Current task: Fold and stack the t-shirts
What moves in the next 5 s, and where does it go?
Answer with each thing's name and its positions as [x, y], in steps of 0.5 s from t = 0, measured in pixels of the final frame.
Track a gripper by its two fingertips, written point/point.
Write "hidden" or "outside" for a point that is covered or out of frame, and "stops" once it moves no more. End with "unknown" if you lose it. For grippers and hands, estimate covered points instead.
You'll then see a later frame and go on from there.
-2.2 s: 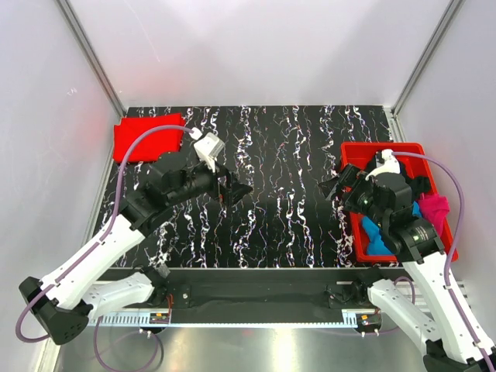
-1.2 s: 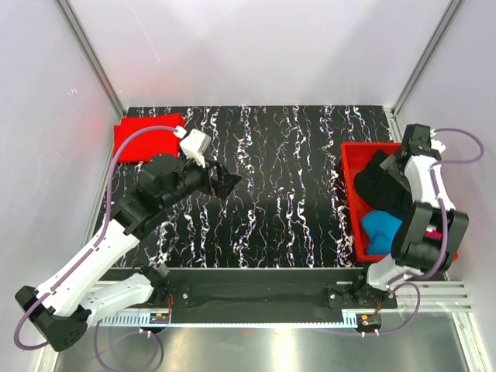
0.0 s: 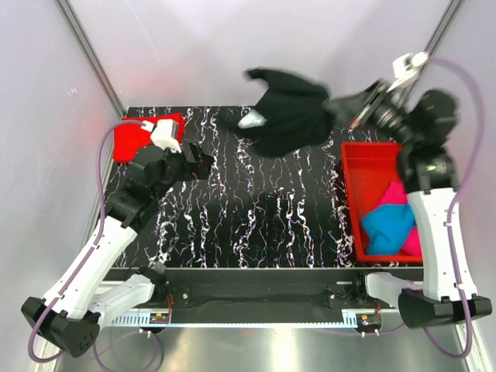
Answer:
black t-shirt: [285, 115] [248, 188] [253, 201] [251, 196] [252, 195] [259, 205] [262, 211] stops
left gripper: [197, 144]/[214, 159] [195, 159]/[211, 179] [202, 180]/[214, 204] [204, 179]/[209, 192] [195, 184]/[201, 195] [185, 197]/[195, 220] [186, 176]/[202, 205] [190, 168]/[201, 196] [213, 136]/[212, 159] [222, 165]/[213, 168] [220, 167]/[215, 168]
right gripper: [324, 104]/[329, 109] [290, 167]/[301, 175] [269, 163]/[279, 168] [266, 151]/[272, 154] [293, 175]/[297, 178] [321, 216]/[327, 220] [298, 188]/[310, 192] [268, 183]/[278, 183] [274, 180]/[284, 178] stops

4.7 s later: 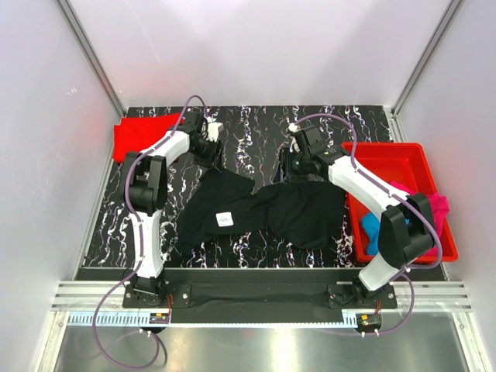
black t-shirt: [262, 211] [262, 211] [260, 208] [252, 202] [246, 197] [246, 196] [245, 190] [235, 153] [218, 141] [226, 219] [245, 223]
left gripper: [222, 167]/[215, 168] [219, 167]/[215, 168] [213, 151]/[210, 153] [195, 157]/[192, 159] [180, 161]/[177, 164] [184, 158]/[181, 160] [181, 150]/[178, 153] [147, 109]/[146, 113] [51, 118]/[60, 123] [41, 142]/[51, 146] [86, 126]/[93, 131]
right gripper: [275, 182]/[284, 181] [275, 182]/[284, 181] [277, 178]/[287, 177] [296, 171]/[307, 172] [315, 165]/[326, 168] [315, 167]/[322, 168] [317, 158]/[321, 160] [341, 113]/[344, 116] [413, 116]/[415, 121] [419, 138]/[412, 141] [398, 125]/[394, 129]

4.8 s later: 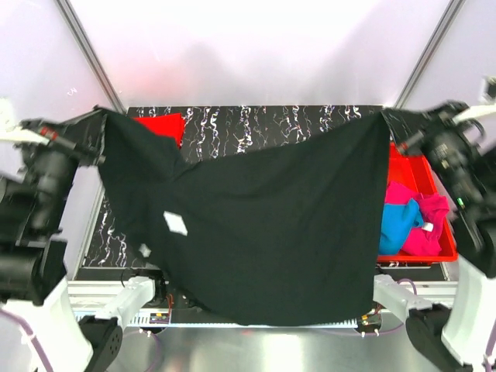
black t-shirt: [254, 219] [226, 232] [223, 237] [246, 202] [245, 168] [245, 167] [246, 173] [246, 177] [247, 181] [248, 185] [248, 186]
left gripper: [99, 109]/[105, 114] [59, 161]/[68, 166] [45, 173]/[56, 177] [127, 116]/[131, 121] [191, 94]/[189, 100] [188, 95]/[185, 101] [182, 116]/[179, 121] [176, 128]/[174, 133] [176, 146]/[174, 150] [179, 167]/[176, 170] [183, 179]/[180, 181]
right gripper: [387, 109]/[383, 113] [422, 157]/[416, 160] [436, 166]/[429, 169] [370, 119]/[368, 123] [314, 104]/[318, 108] [315, 98]/[319, 102] [319, 103]/[322, 107] [324, 114]/[327, 118] [326, 122]/[329, 126] [327, 127]/[330, 131] [327, 131]/[331, 135]

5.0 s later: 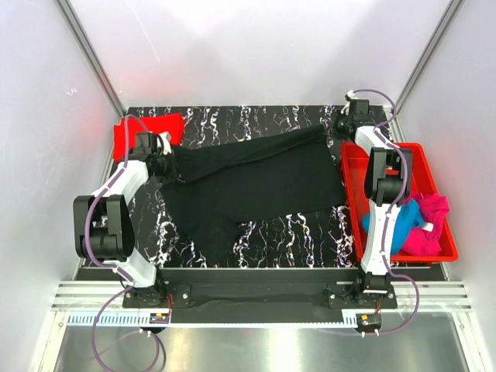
black t-shirt: [248, 186] [248, 186] [248, 186] [248, 186] [243, 190] [237, 195] stops
left gripper: [184, 180]/[180, 182] [188, 187]/[183, 187] [181, 188]/[172, 193] [174, 191]/[164, 200] [163, 193]/[152, 205] [157, 175]/[145, 189] [171, 177]/[156, 189] [178, 184]/[164, 193] [175, 184]/[167, 188] [170, 183]/[166, 185] [168, 185]/[163, 188]
right gripper: [327, 132]/[331, 136] [324, 136]/[328, 139] [317, 148]/[325, 151] [311, 169]/[322, 172] [304, 198]/[318, 203] [305, 181]/[319, 188] [307, 154]/[323, 166] [306, 146]/[323, 160] [308, 149]/[322, 161] [310, 153]/[324, 164] [311, 159]/[325, 170]

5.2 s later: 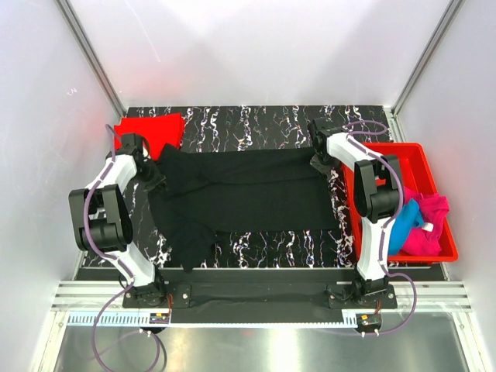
left gripper: [167, 186]/[162, 190] [167, 150]/[155, 162] [173, 151]/[163, 158] [172, 150]/[166, 153] [169, 150]/[161, 157] [170, 158]/[158, 169] [174, 172]/[162, 183] [179, 187]/[165, 198] [180, 193]/[166, 204] [178, 194]/[168, 201] [178, 195]/[172, 198]
right gripper: [312, 163]/[325, 174] [303, 151]/[319, 160] [294, 147]/[309, 150] [294, 146]/[305, 147] [288, 144]/[299, 145] [266, 149]/[280, 149] [240, 161]/[254, 161] [214, 173]/[229, 173] [208, 174]/[225, 175] [204, 177]/[220, 178] [203, 177]/[221, 179]

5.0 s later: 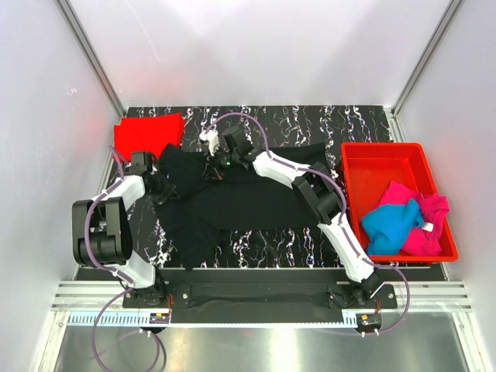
left gripper: [178, 195]/[172, 198] [177, 191]/[171, 195] [180, 194]/[169, 204] [180, 197]/[171, 206] [179, 200]/[174, 204] [180, 198]/[176, 201] [184, 201]/[180, 204] [191, 209]/[186, 212] [196, 213]/[188, 218] [199, 203]/[188, 222] [154, 154]/[145, 165]
right gripper: [203, 177]/[221, 179] [208, 177]/[226, 180] [210, 181]/[229, 184] [211, 182]/[230, 185] [212, 183]/[230, 185] [214, 184]/[233, 186] [217, 186]/[236, 189] [220, 188]/[239, 192] [221, 189]/[241, 192] [224, 191]/[243, 194] [237, 184]/[255, 187]

